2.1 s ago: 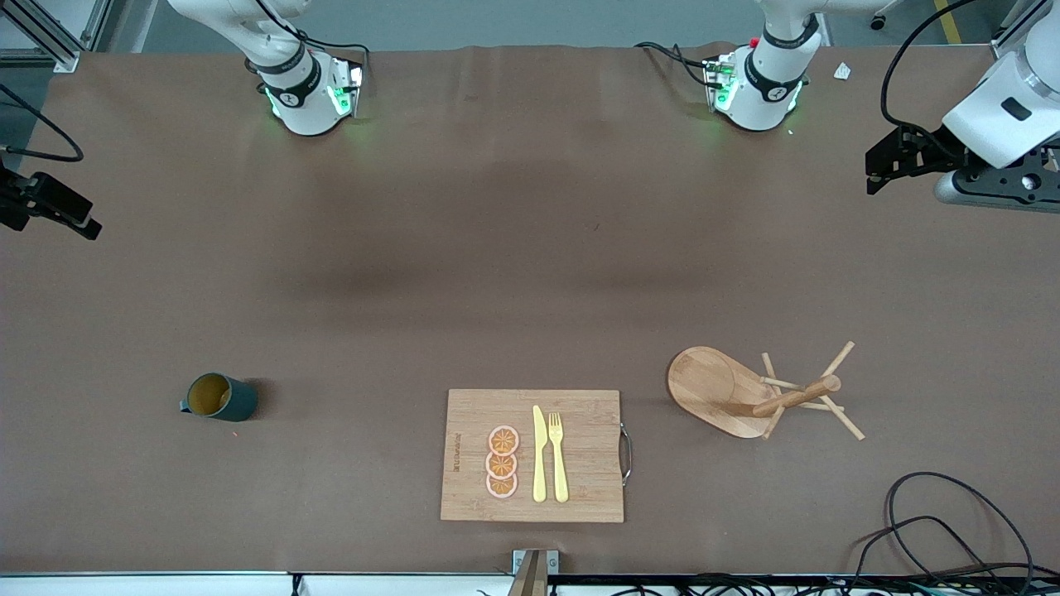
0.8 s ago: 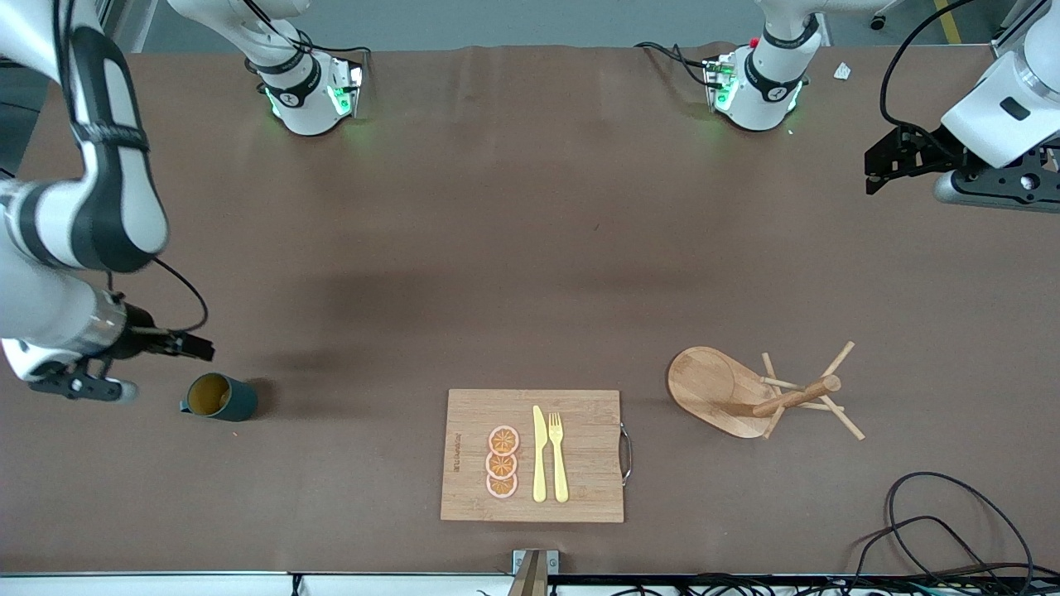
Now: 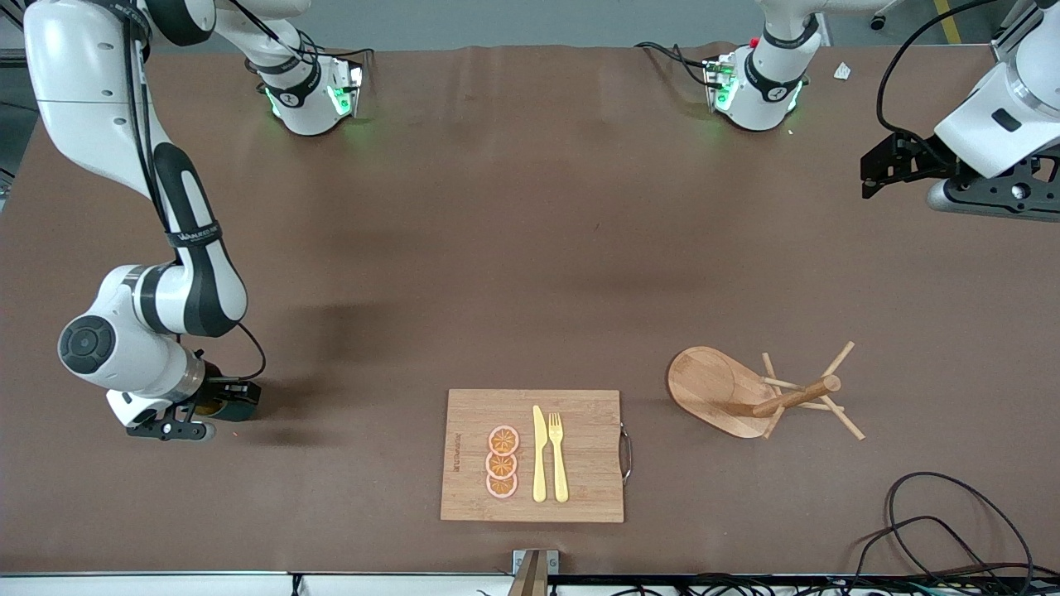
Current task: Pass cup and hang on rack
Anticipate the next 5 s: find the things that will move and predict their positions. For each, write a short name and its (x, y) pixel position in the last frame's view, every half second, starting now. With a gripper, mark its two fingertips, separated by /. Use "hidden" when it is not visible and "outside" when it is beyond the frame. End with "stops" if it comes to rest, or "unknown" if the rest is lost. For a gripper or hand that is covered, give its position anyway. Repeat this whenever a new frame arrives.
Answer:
dark teal mug: (220, 397) (222, 398) (258, 396) (391, 364) (511, 327) (578, 307) stops
robot's left gripper: (867, 193)/(940, 201) (866, 194)/(939, 202) (866, 194)/(939, 202) (866, 194)/(939, 202) (849, 197)/(921, 207) (769, 209)/(836, 218) (689, 225)/(753, 225) (592, 254)/(647, 238) (539, 275)/(578, 245) (534, 286)/(560, 256) (545, 294)/(562, 271)
robot's right gripper: (219, 397)/(253, 399) (229, 401)/(232, 401) (259, 397)/(261, 397) (416, 361)/(418, 362) (568, 319)/(570, 320) (583, 309)/(590, 314) (494, 328)/(533, 349) (288, 365)/(344, 377) (127, 382)/(186, 388) (62, 322)/(126, 328) (55, 270)/(122, 274)

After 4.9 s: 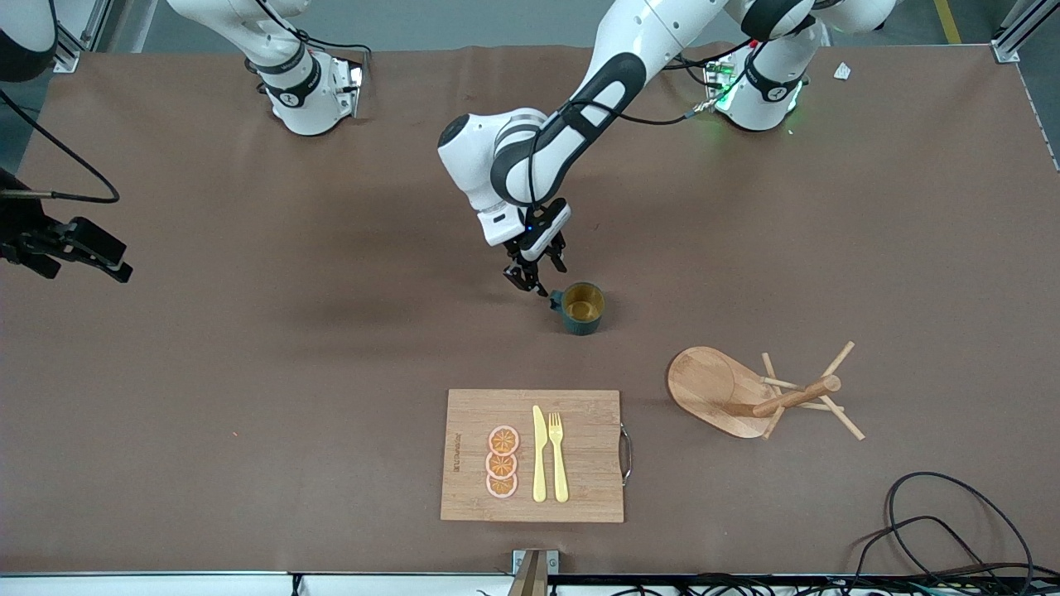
dark teal mug: (578, 308) (578, 308) (579, 309) (588, 308) (619, 301) (661, 328) (701, 363) (725, 371) (748, 370) (759, 375) (762, 376)
robot's left gripper: (544, 293)/(561, 270) (545, 300)/(560, 279) (556, 300)/(561, 293) (558, 301)/(563, 292) (604, 281)/(608, 269) (672, 319)/(673, 306) (717, 368)/(717, 355) (747, 372)/(746, 359) (777, 374)/(776, 361) (782, 378)/(781, 365) (785, 380)/(784, 367)
robot's right gripper: (59, 274)/(126, 277) (40, 256)/(106, 263) (29, 251)/(96, 258) (18, 249)/(85, 257) stops

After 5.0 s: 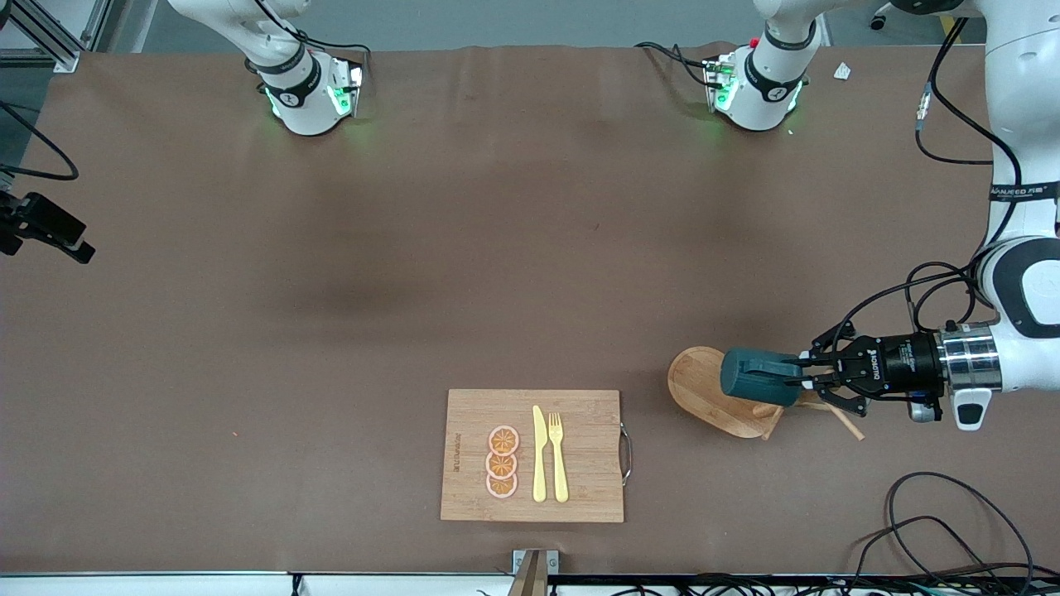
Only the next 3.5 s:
robot's left gripper: (785, 380)/(784, 367) (791, 382)/(789, 368) (797, 383)/(795, 370) (800, 394)/(794, 358) (790, 370)/(792, 314) (774, 290)/(826, 264) (883, 220)/(955, 211) (857, 172)/(926, 166)

